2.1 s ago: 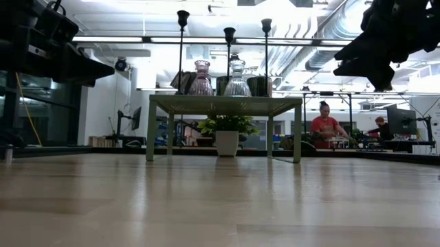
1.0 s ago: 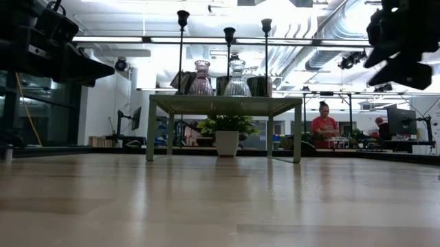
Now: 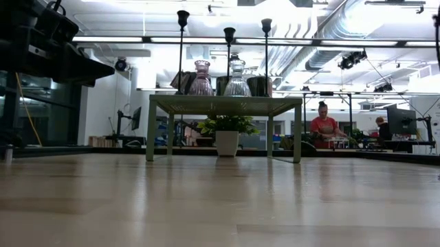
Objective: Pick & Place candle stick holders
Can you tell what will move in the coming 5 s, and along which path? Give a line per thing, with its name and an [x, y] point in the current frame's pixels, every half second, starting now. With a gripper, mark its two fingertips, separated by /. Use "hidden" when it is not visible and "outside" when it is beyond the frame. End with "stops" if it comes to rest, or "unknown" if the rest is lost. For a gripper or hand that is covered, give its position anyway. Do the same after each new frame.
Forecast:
pink ribbed glass candle holder: hidden hidden hidden hidden hidden [439, 174] [438, 164] [435, 151] [414, 144] [400, 143] [400, 143]
robot's right gripper: outside outside outside outside outside outside outside/[438, 145] [411, 130]/[409, 134] [360, 127]/[361, 129] [339, 111]/[345, 119] [417, 98]/[417, 113]

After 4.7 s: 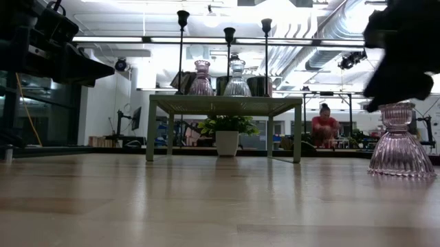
pink ribbed glass candle holder: [400, 143] [400, 143] [400, 143] [400, 143] [400, 143] [399, 141] [394, 138] [378, 133] [346, 111] [316, 85] [288, 72]
robot's right gripper: [360, 98]/[363, 111] [436, 90]/[430, 108] [423, 132]/[422, 140] [391, 130]/[396, 137] [381, 130]/[387, 137] [380, 128]/[383, 131] [380, 129]/[383, 132] [364, 126]/[367, 129] [332, 104]/[335, 107] [305, 74]/[308, 79] [278, 60]/[282, 65]

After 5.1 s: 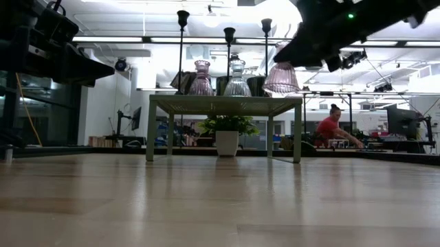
pink ribbed glass candle holder: [283, 70] [278, 76] [275, 80] stops
robot's right gripper: [275, 60]/[279, 64] [268, 59]/[274, 63] [267, 72]/[272, 75] [267, 78]/[272, 80] [264, 77]/[269, 80] [262, 74]/[266, 77] [262, 74]/[267, 77] [262, 75]/[267, 77] [263, 77]/[268, 79] [260, 73]/[269, 78] [269, 67]/[278, 73]

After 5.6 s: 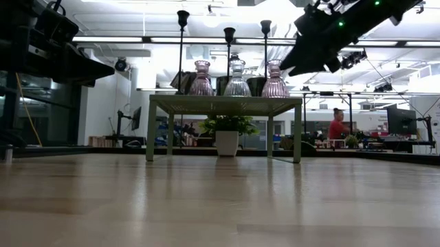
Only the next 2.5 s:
robot's right gripper: [279, 67]/[287, 73] [305, 77]/[306, 88] [329, 102]/[328, 102] [347, 100]/[347, 100] [364, 84]/[364, 84] [379, 81]/[379, 81]

